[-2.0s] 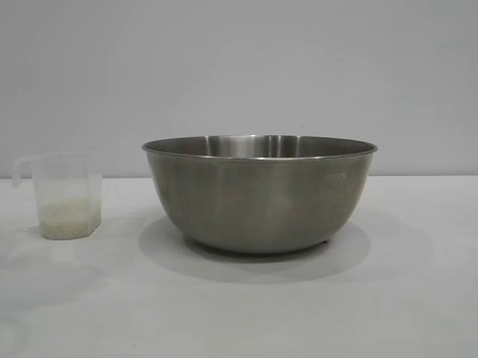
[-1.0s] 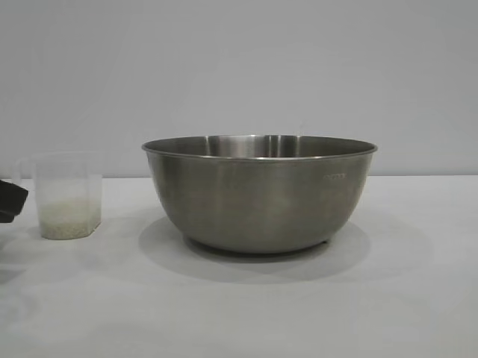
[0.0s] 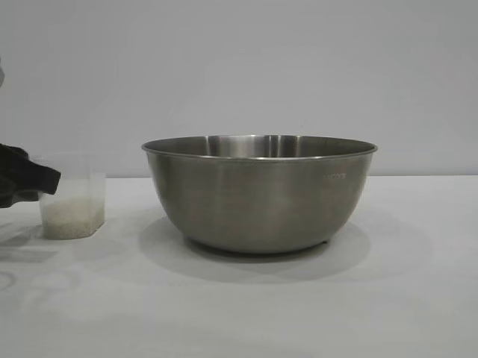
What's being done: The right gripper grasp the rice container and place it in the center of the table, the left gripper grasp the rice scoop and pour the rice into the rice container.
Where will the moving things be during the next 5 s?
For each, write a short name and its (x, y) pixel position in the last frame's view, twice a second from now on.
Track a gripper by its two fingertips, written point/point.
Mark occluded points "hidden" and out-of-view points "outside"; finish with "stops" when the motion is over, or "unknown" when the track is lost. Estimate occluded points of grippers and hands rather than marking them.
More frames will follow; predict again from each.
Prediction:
clear plastic measuring scoop: (69, 195) (69, 195) (70, 195) (69, 194) (80, 164) (120, 117) (167, 72) (211, 78) (233, 111) (240, 123) (236, 132)
black robot gripper: (40, 167)/(31, 172) (43, 168)/(36, 172) (44, 168)/(39, 172) (46, 163)/(41, 167) (60, 131)/(55, 135) (104, 83)/(97, 89) (158, 34)/(152, 43) (228, 22)/(225, 34) (257, 61)/(256, 73) (276, 77)/(273, 88) (276, 91)/(270, 101)

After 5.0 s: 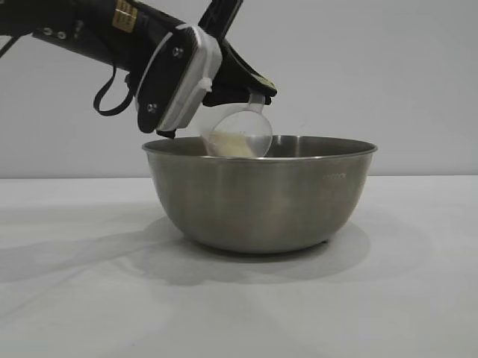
clear plastic measuring scoop: (236, 132) (243, 131) (200, 112) (158, 93) (114, 145) (103, 180) (100, 189) stops
black robot gripper: (276, 91)/(270, 101) (285, 91)/(279, 101) (219, 76)/(213, 84) (153, 60)/(146, 66) (92, 114)/(86, 119) (78, 148)/(71, 153) (62, 184)/(45, 178) outside outside outside outside

